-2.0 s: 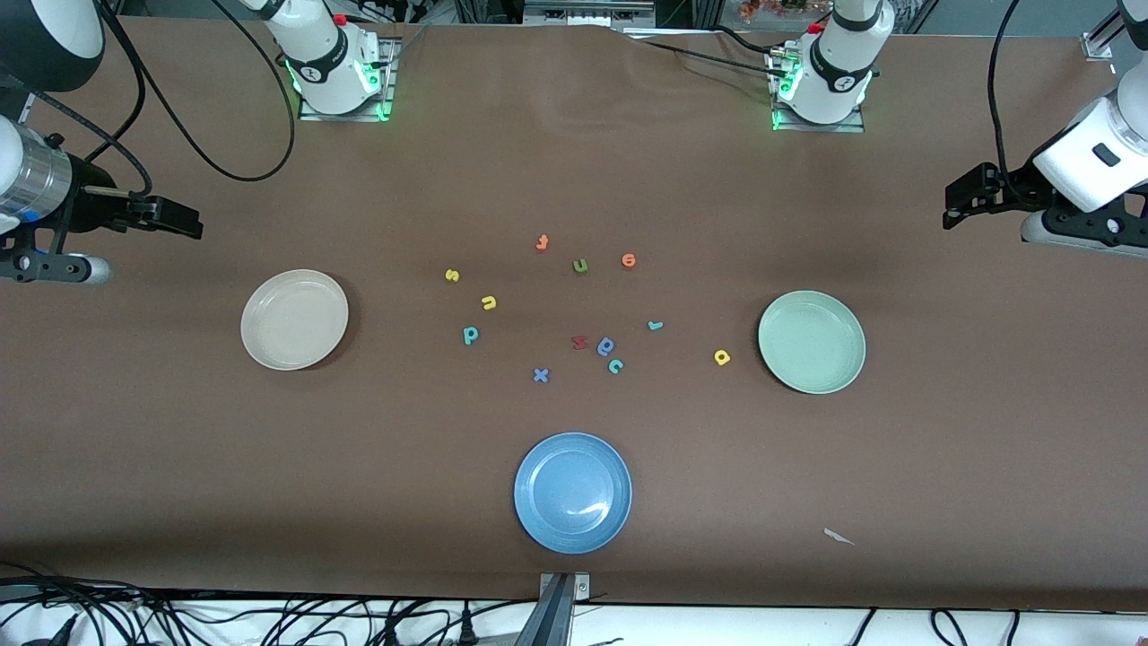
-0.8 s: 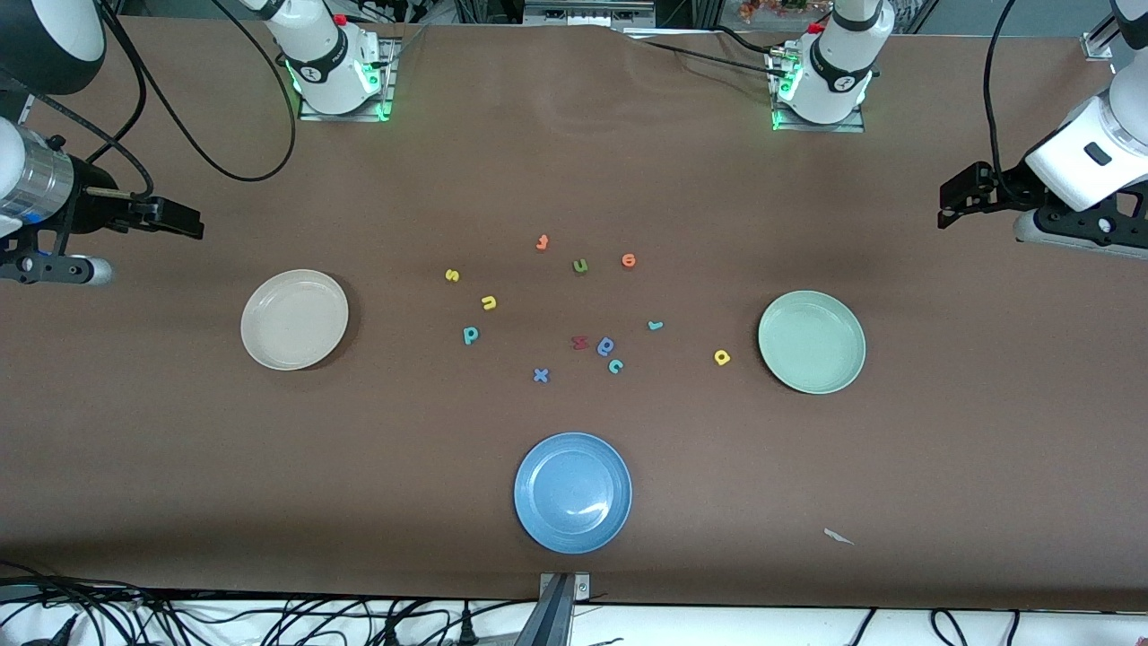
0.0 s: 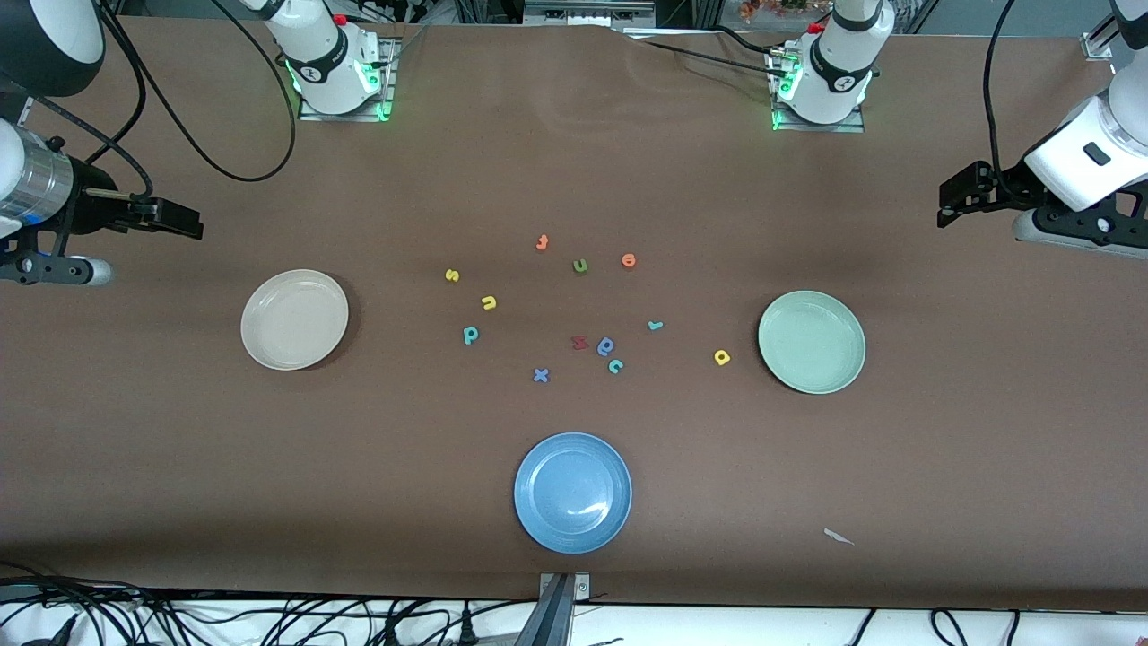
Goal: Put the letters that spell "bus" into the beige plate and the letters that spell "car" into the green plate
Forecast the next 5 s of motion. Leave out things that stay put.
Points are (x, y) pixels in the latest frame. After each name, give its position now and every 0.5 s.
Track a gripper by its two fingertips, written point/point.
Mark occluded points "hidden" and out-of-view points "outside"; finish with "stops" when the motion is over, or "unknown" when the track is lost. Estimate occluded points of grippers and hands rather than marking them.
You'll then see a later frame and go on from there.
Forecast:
robot's left gripper: (941, 221)/(1013, 233) (941, 221)/(1013, 233) (941, 221)/(1013, 233) (941, 221)/(1013, 233) (941, 221)/(1013, 233) (941, 220)/(1012, 232) (941, 220)/(1012, 232) (941, 220)/(1012, 232) (937, 219)/(1008, 232) (937, 219)/(1008, 232) (918, 215)/(988, 229)
robot's right gripper: (132, 227)/(199, 233) (132, 227)/(199, 232) (132, 227)/(199, 232) (132, 226)/(199, 232) (132, 226)/(199, 232) (132, 226)/(199, 232) (133, 224)/(199, 230) (133, 221)/(200, 227) (133, 221)/(200, 227) (134, 221)/(201, 227) (184, 233)/(246, 240)

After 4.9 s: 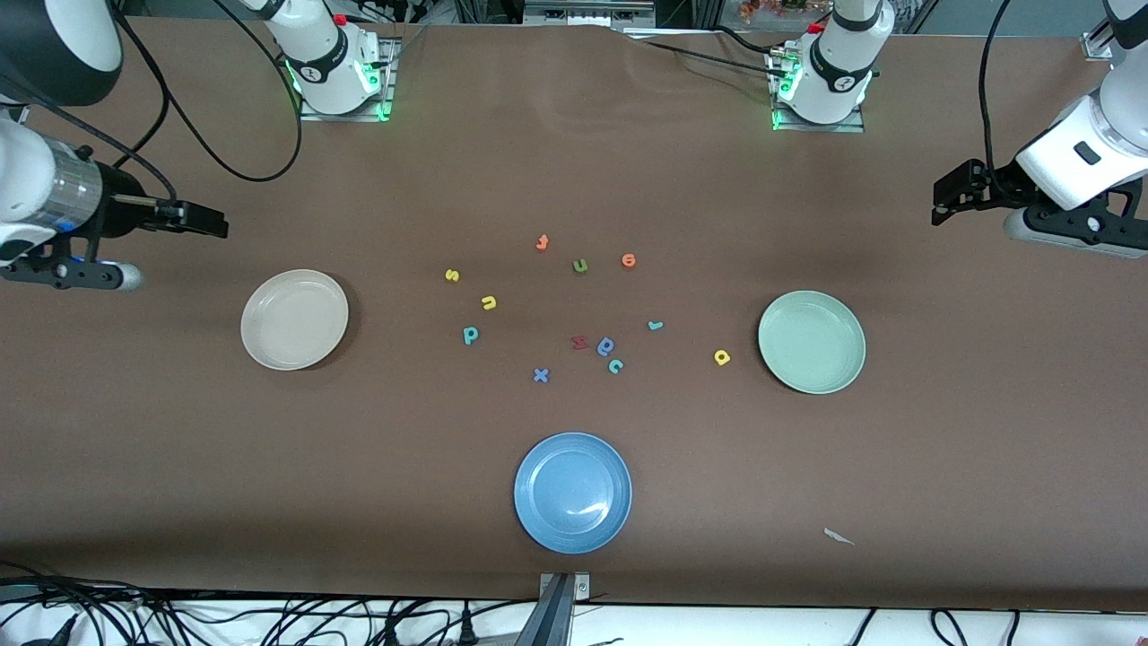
yellow letter s: (452, 275) (452, 275) (452, 275) (452, 275) (452, 275) (452, 275) (450, 275) hidden hidden hidden (298, 319)
robot's left gripper: (934, 219)/(1005, 232) (861, 222)/(925, 241) (745, 288)/(801, 298) (662, 321)/(707, 327) (643, 328)/(674, 330) (634, 320)/(664, 323) (635, 319)/(664, 322) (639, 322)/(654, 323) (642, 323)/(656, 325) (724, 341)/(740, 342) (776, 348)/(795, 351)
robot's right gripper: (163, 226)/(226, 232) (272, 259)/(328, 270) (375, 267)/(421, 281) (421, 258)/(461, 276) (426, 265)/(465, 284) (433, 269)/(464, 284) (445, 276)/(460, 284) (443, 282)/(454, 287) (376, 305)/(389, 309) (302, 311)/(317, 312) (283, 310)/(329, 314)

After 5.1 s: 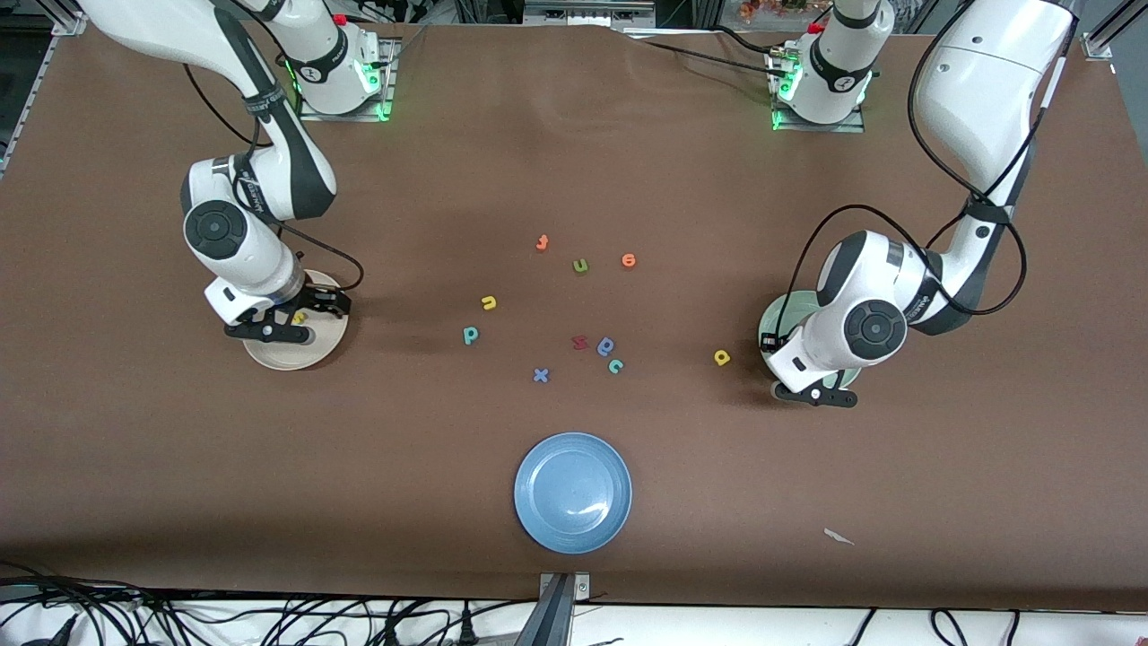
yellow letter a: (721, 357) hidden hidden hidden hidden hidden hidden hidden (813, 364) stops
robot's left gripper: (773, 347)/(797, 350) (700, 331)/(747, 346) (699, 340)/(738, 366) (710, 346)/(737, 365) (712, 348)/(734, 364) (720, 355)/(732, 364) (796, 357)/(811, 365) (778, 340)/(818, 364) (703, 340)/(745, 373) (680, 350)/(730, 363) (639, 362)/(687, 351)
robot's right gripper: (292, 310)/(340, 315) (358, 320)/(403, 334) (422, 330)/(465, 347) (440, 329)/(480, 346) (454, 331)/(481, 342) (461, 335)/(474, 341) (464, 337)/(475, 342) (466, 336)/(477, 341) (436, 340)/(448, 344) (355, 339)/(369, 341) (290, 306)/(304, 305)

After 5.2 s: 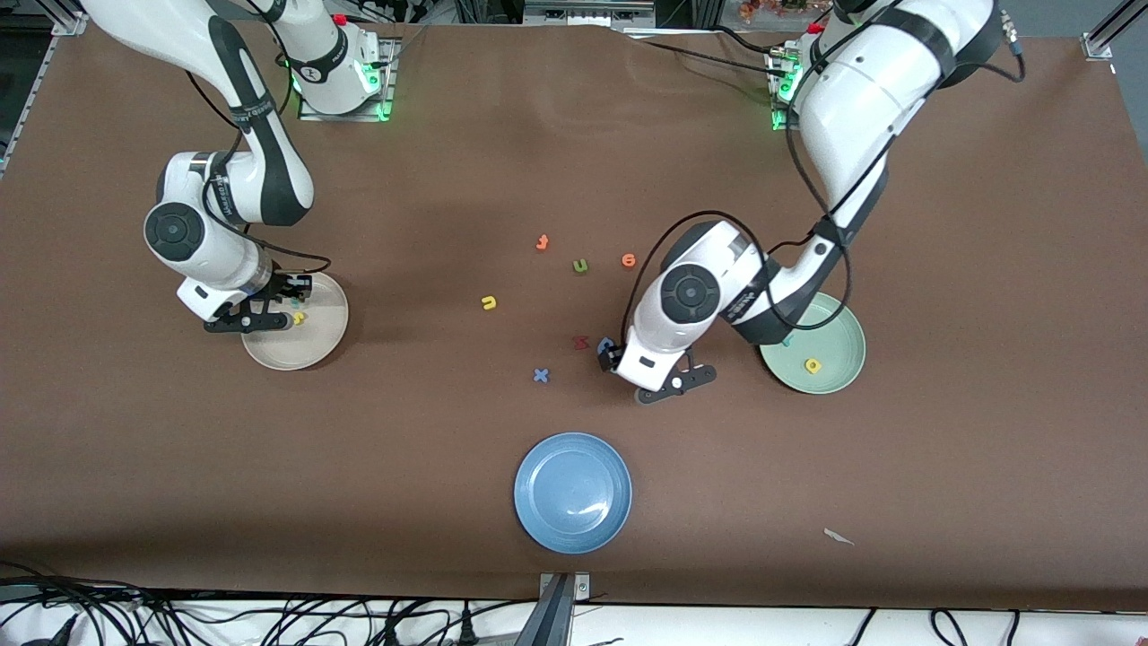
robot's left gripper: (614, 362)/(659, 347) (607, 380)/(643, 362) (600, 372)/(628, 358) (604, 370)/(624, 361) (609, 370)/(621, 364) (644, 389)/(658, 383) (728, 383)/(743, 381) (779, 348)/(793, 350) (811, 342)/(825, 345) (800, 341)/(843, 352) (830, 316)/(889, 332)
robot's right gripper: (282, 299)/(301, 298) (314, 303)/(362, 308) (413, 299)/(458, 310) (457, 300)/(501, 308) (462, 306)/(502, 313) (471, 307)/(497, 313) (476, 306)/(497, 311) (484, 308)/(490, 310) (484, 309)/(489, 310) (482, 308)/(492, 310) (476, 306)/(501, 313)

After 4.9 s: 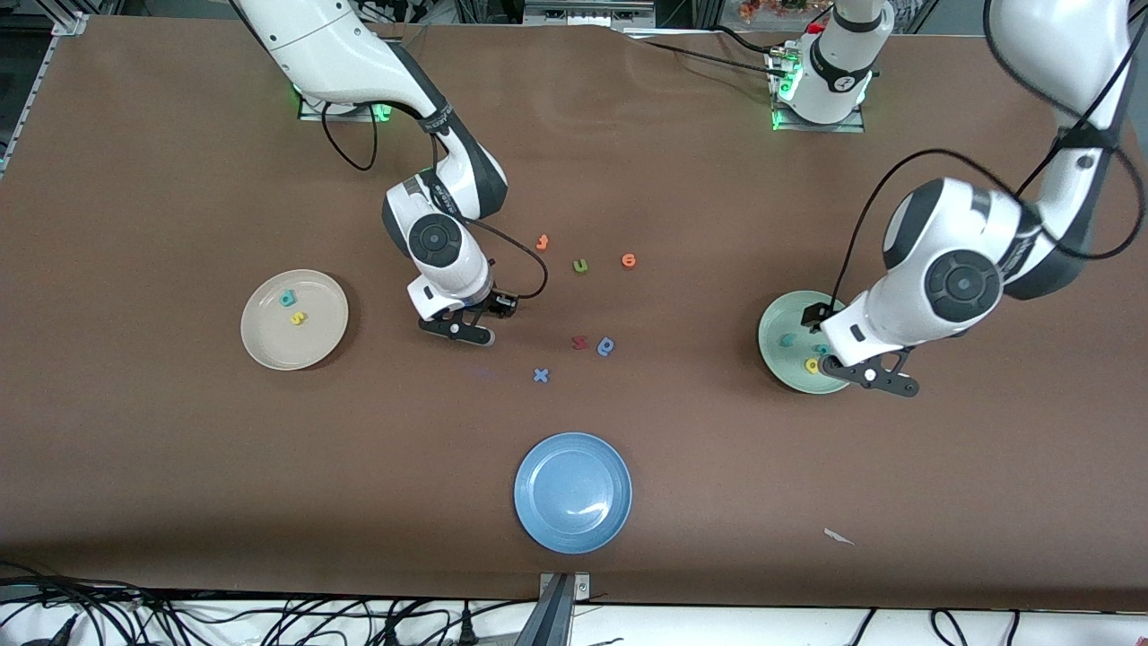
robot's left gripper: (815, 327)/(869, 342) (883, 287)/(951, 304) (917, 265)/(988, 286) (920, 246)/(992, 263) (917, 225)/(987, 238) (920, 218)/(992, 230) stops
robot's right gripper: (478, 308)/(500, 313) (472, 298)/(498, 306) (473, 297)/(499, 306) (470, 294)/(496, 302) (474, 292)/(500, 299) (474, 291)/(499, 299) (476, 292)/(498, 298) (479, 292)/(494, 297) (480, 293)/(492, 297) (475, 292)/(487, 296) (381, 300)/(395, 301)

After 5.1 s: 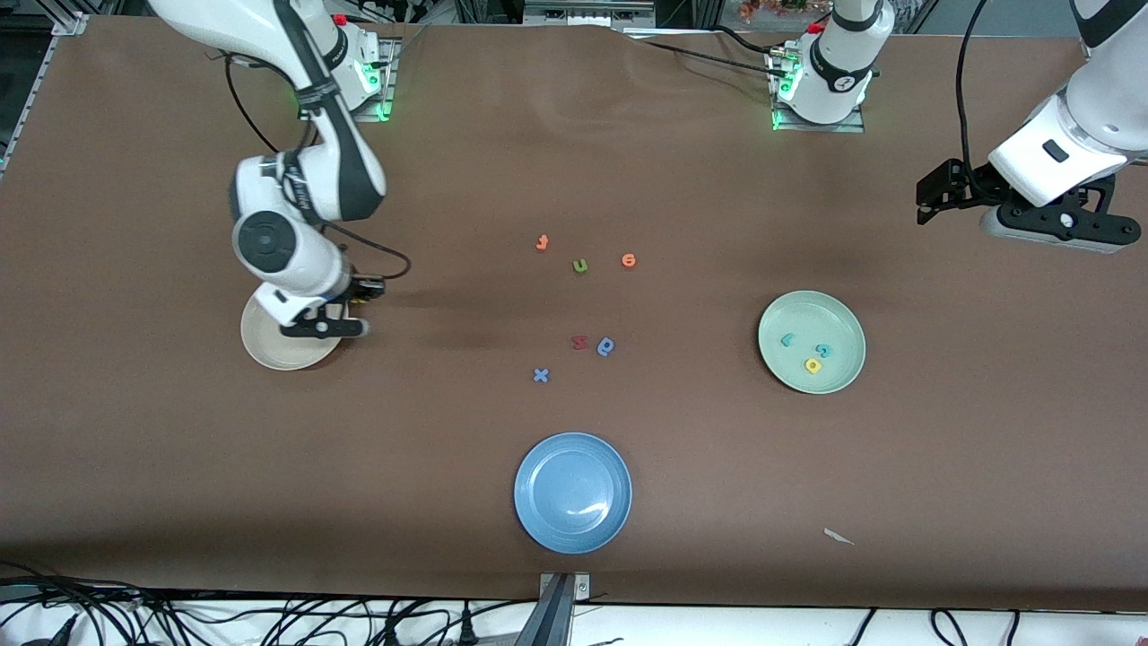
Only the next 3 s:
robot's right gripper: (352, 296)/(366, 296) (279, 296)/(296, 294) (276, 294)/(327, 293) (259, 266)/(316, 271) (203, 246)/(266, 253) (145, 211)/(210, 216) (157, 201)/(221, 205)

